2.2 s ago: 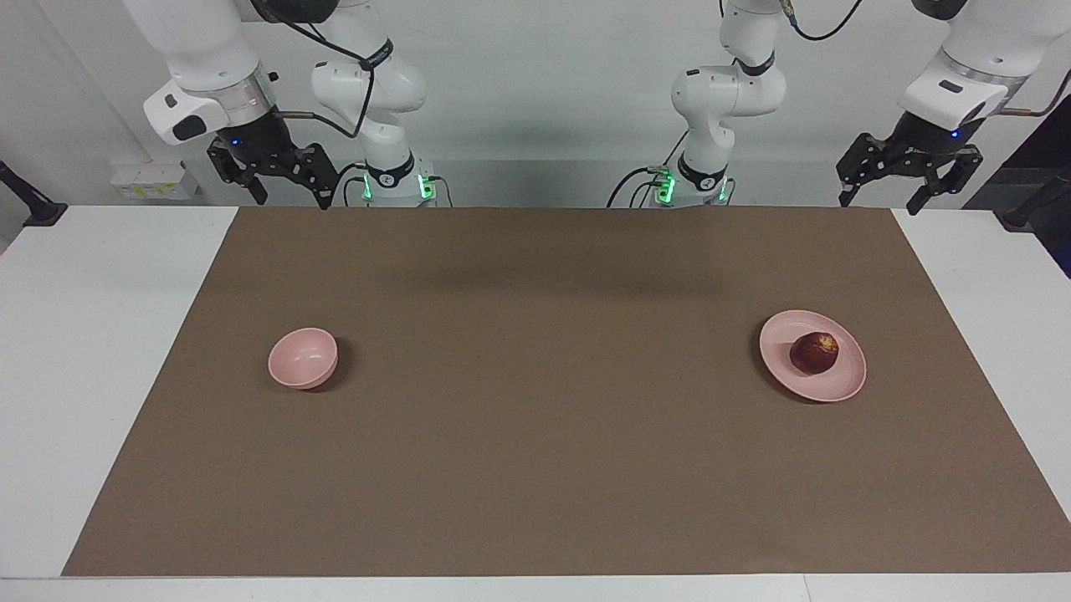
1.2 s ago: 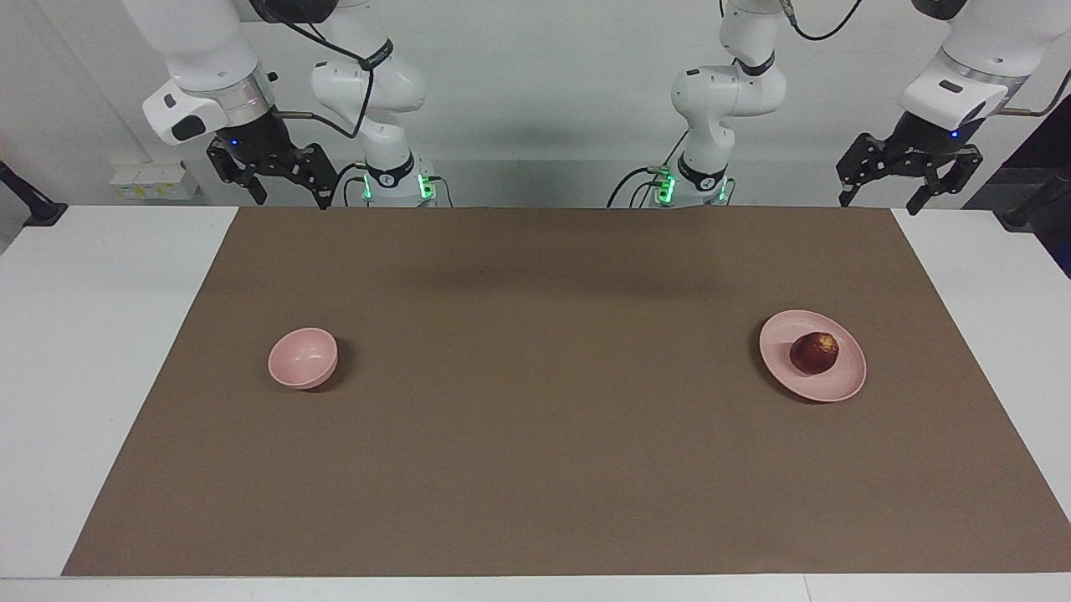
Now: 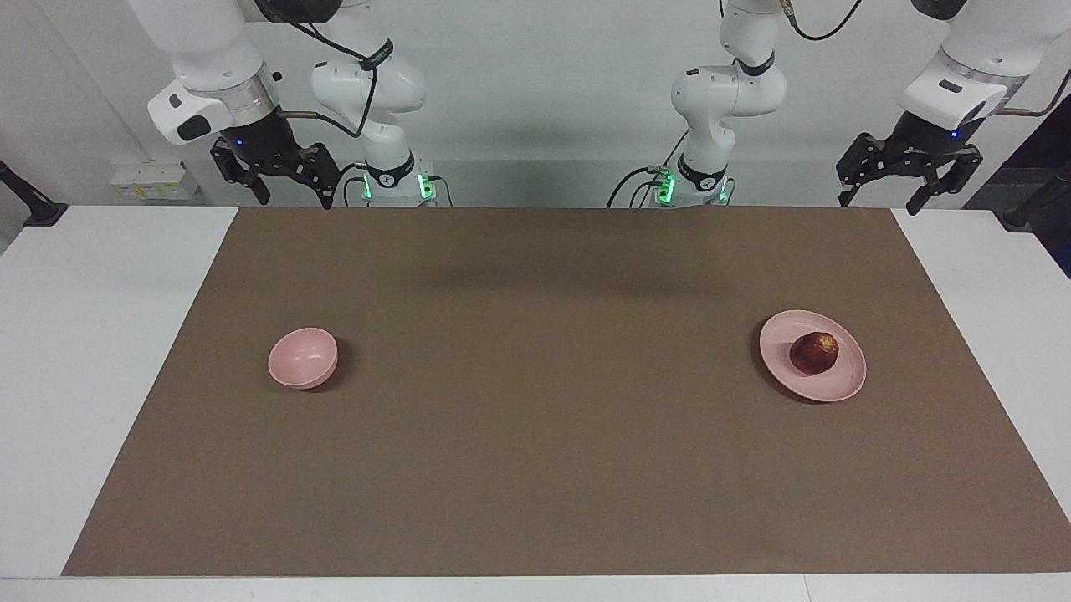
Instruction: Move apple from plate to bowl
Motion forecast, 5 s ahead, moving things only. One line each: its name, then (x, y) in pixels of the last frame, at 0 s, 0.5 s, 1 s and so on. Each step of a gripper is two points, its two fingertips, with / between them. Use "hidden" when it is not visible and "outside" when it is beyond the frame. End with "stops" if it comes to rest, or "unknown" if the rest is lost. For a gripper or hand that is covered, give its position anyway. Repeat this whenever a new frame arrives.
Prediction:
robot's left gripper: (847, 203)/(910, 209) (847, 203)/(910, 209) (847, 202)/(910, 209) (846, 202)/(909, 209) (836, 202)/(899, 211) (837, 216)/(900, 224) (821, 258)/(879, 267) (809, 294)/(863, 301) (807, 324)/(859, 329) (806, 343)/(854, 347) (799, 353)/(839, 355)
robot's right gripper: (269, 200)/(327, 204) (268, 200)/(326, 205) (267, 200)/(325, 204) (261, 199)/(318, 206) (291, 200)/(340, 211) (352, 209)/(390, 227) (430, 221)/(459, 248) (502, 233)/(521, 268) (535, 232)/(550, 270) (556, 238)/(569, 276) (561, 242)/(574, 280)

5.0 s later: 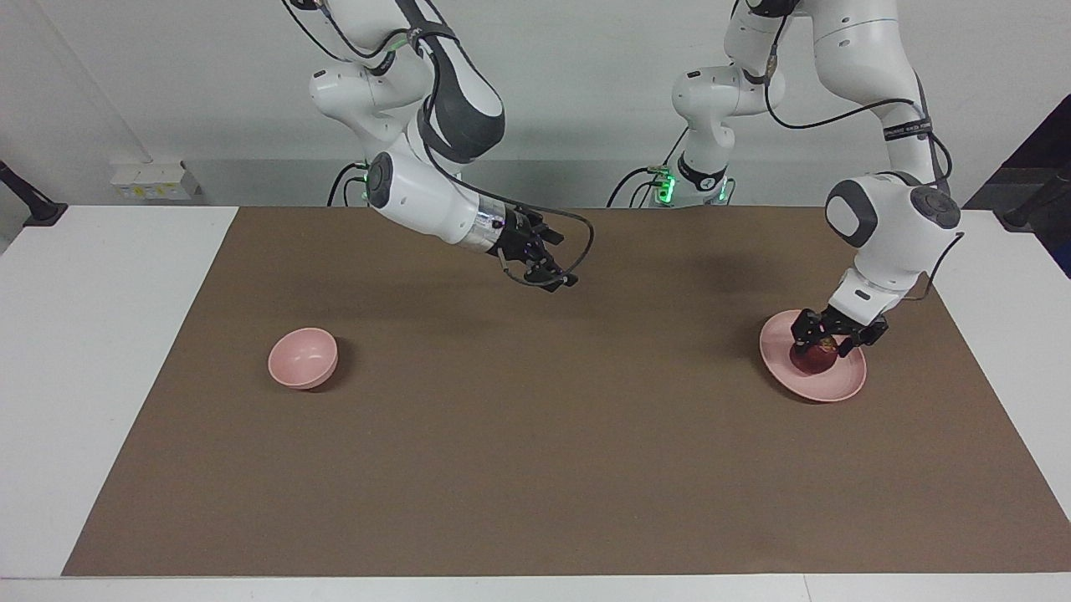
red apple: (813, 353) (817, 352) (810, 341) (762, 332) (711, 324) (662, 309) (618, 288) (590, 273) stops
robot's left gripper: (799, 353)/(840, 355) (804, 352)/(840, 356) (808, 336)/(845, 342) (753, 325)/(785, 336) (709, 317)/(733, 332) (647, 293)/(669, 312) (595, 267)/(618, 286) (587, 264)/(609, 281) (572, 259)/(594, 277) stops
robot's right gripper: (561, 242)/(574, 280) (562, 241)/(575, 279) (562, 241)/(575, 279) (563, 240)/(576, 278) (566, 242)/(578, 280) (579, 255)/(585, 292) (576, 260)/(582, 297) (577, 260)/(583, 297) stops

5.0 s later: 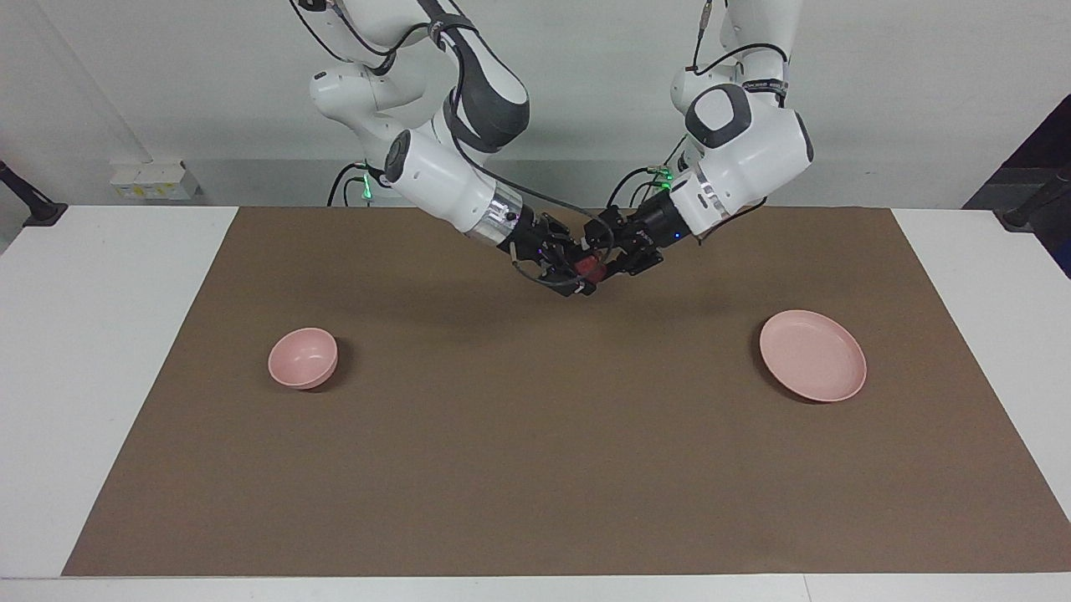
red apple: (584, 268) (578, 271) (540, 281) (513, 287) (410, 307) (309, 318) (301, 340) (300, 359) stops
robot's left gripper: (573, 258)/(597, 277) (580, 251)/(611, 276) (631, 277)/(671, 296) (710, 298)/(760, 308) (754, 287)/(810, 296) (782, 250)/(843, 258) (794, 228)/(856, 236) (804, 221)/(865, 227) (821, 211)/(881, 217) (824, 202)/(885, 209) (845, 202)/(908, 205)
robot's right gripper: (586, 261)/(592, 290) (584, 265)/(589, 295) (544, 276)/(551, 306) (478, 292)/(491, 319) (389, 307)/(411, 327) (305, 316)/(336, 329) (291, 343)/(323, 354) (282, 356)/(320, 370) (262, 338)/(309, 347) (286, 288)/(339, 295) (277, 248)/(334, 252)

